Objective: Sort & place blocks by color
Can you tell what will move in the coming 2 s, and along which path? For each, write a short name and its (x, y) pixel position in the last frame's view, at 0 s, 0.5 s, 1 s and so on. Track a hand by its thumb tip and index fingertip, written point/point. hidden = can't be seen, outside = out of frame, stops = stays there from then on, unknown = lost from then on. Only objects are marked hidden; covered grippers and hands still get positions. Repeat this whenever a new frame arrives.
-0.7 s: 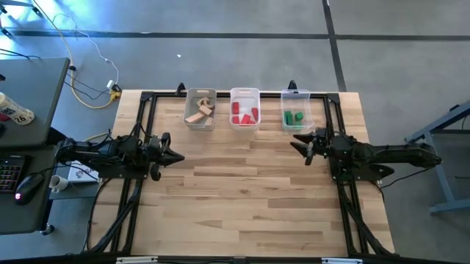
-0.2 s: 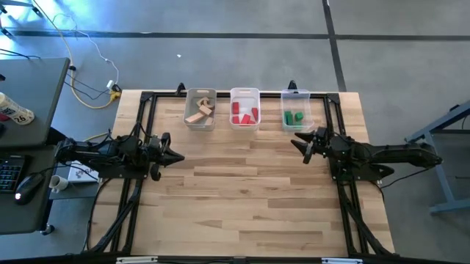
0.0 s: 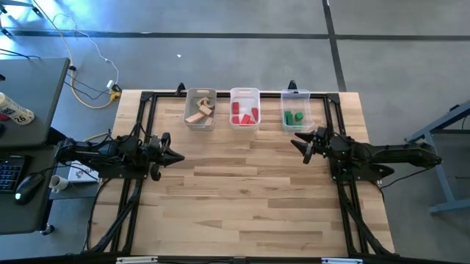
human hand: outside outside (1, 224)/(13, 215) (9, 204)/(24, 192) (14, 191)/(31, 178)

